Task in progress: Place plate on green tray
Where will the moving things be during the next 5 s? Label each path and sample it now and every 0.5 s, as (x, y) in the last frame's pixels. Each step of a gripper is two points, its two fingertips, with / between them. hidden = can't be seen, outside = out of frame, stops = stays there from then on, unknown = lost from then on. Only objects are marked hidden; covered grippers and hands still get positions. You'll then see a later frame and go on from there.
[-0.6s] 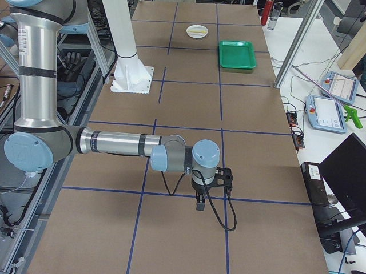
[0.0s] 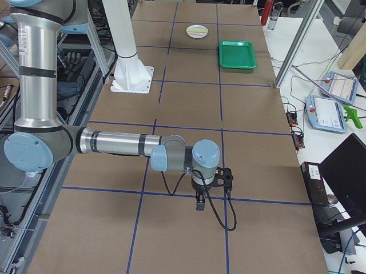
white plate with cutlery: (197, 31) (197, 31) (197, 31) (197, 31) (197, 31) (197, 31) (196, 33) (197, 34) (210, 35) (220, 41) (230, 47)
right gripper: outside outside (202, 20)/(202, 18) (201, 23)/(201, 21) (199, 26)/(199, 24) (198, 29)/(198, 26) (198, 29)/(198, 27) (199, 29)/(199, 27) (209, 30)/(209, 29) (219, 35)/(219, 34) (228, 41)/(228, 40)

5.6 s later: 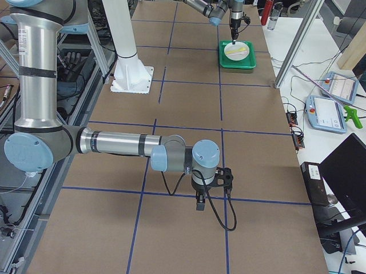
right gripper: (234, 45)/(234, 43) (234, 45)/(234, 43) (232, 41)/(232, 39) (226, 27)/(226, 25) (220, 14)/(220, 12) outside outside outside outside outside outside

